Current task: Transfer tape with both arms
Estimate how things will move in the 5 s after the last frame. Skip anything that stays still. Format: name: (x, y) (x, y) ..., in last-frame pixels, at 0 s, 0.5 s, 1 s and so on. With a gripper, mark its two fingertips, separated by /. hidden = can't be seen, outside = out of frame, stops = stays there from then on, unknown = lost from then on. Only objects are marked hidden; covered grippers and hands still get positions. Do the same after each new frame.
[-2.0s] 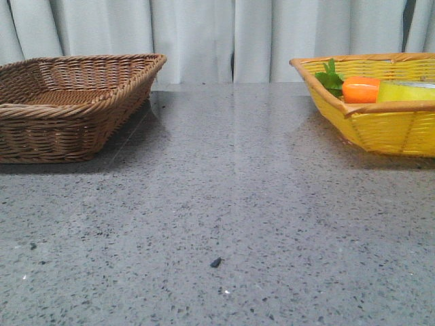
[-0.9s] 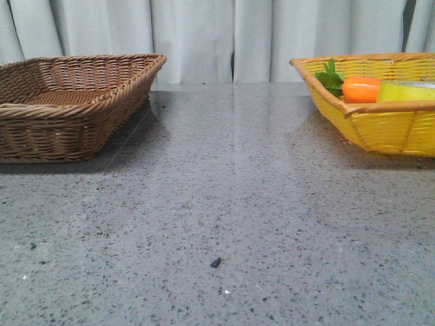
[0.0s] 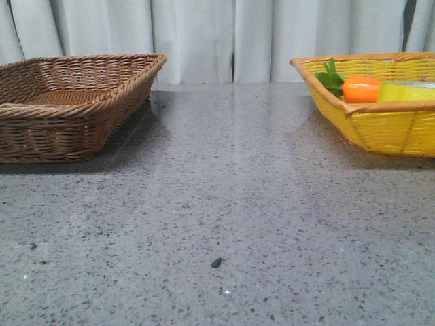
yellow tape roll: (423, 109) (423, 109) (423, 109) (423, 109) (423, 109) (423, 109) (423, 109) hidden (239, 117) stops
right gripper: outside outside outside outside outside (392, 50)/(431, 46) (390, 111)/(419, 107) outside (193, 86)/(228, 84) outside outside

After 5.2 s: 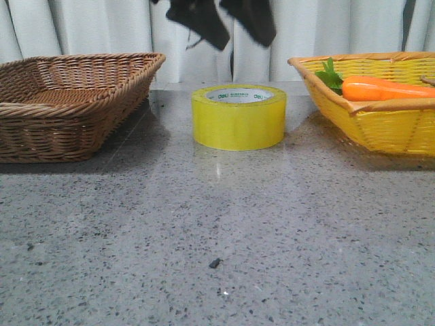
yellow tape roll: (239, 117) (239, 117) (242, 100) (155, 75) (46, 49) (45, 78) (43, 106) stops
left gripper: (222, 49)/(268, 46) (201, 93)/(240, 99) (202, 84)/(225, 88) (116, 60)/(137, 62) (7, 34)/(29, 35) outside outside outside outside outside outside

